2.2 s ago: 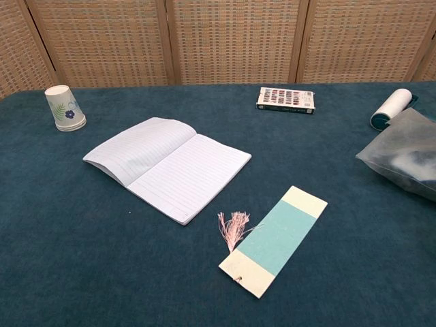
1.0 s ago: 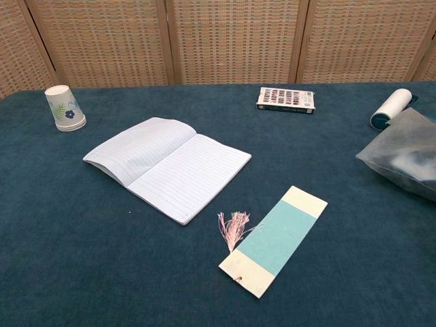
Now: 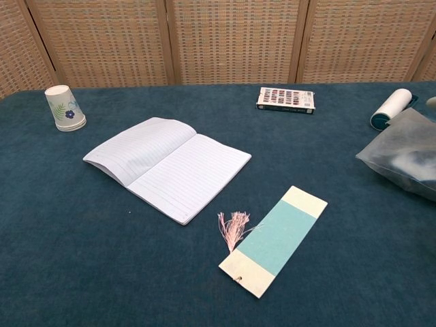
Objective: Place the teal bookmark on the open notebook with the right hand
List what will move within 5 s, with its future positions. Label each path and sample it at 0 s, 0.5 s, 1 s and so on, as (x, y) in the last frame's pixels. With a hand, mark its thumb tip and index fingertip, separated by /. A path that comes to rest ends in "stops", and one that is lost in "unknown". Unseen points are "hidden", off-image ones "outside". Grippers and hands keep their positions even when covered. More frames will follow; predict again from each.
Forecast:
silver five-fingered robot hand: (435, 184)/(427, 104) (407, 200)/(360, 123) (339, 219)/(292, 171) (310, 221)/(264, 184) (306, 230)/(262, 195) (302, 243)/(261, 210) (298, 248)/(258, 216) (297, 249)/(259, 217) stops

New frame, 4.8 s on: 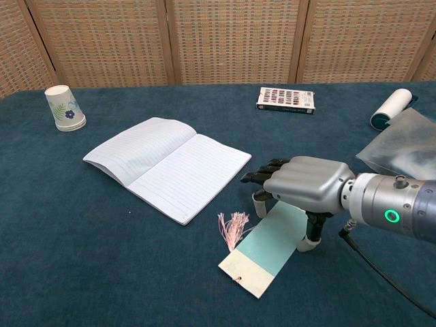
teal bookmark with pink tassel: (274, 238) (275, 240) (274, 239) (268, 218) (256, 198) (238, 183) (219, 166) (201, 161) (190, 163) (179, 163) (174, 162)
silver five-fingered robot hand: (299, 249)/(262, 217) (298, 249)/(262, 217) (298, 248)/(262, 215) (294, 226)/(257, 194) (279, 206)/(246, 178) (259, 192)/(230, 166) (238, 175)/(212, 151) (220, 170)/(195, 146) (208, 170)/(184, 148) (198, 170)/(173, 147) (191, 168)/(164, 144)

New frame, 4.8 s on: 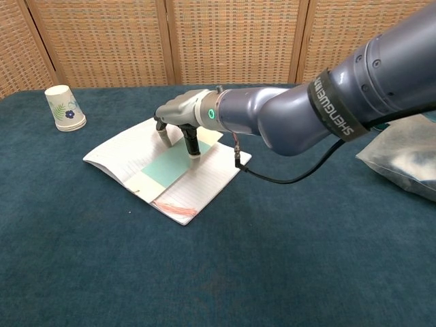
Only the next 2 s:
silver five-fingered robot hand: (193, 168)/(169, 146) (187, 168)/(157, 140) (181, 165)/(150, 139) (192, 165)/(166, 146) (230, 160)/(190, 113)

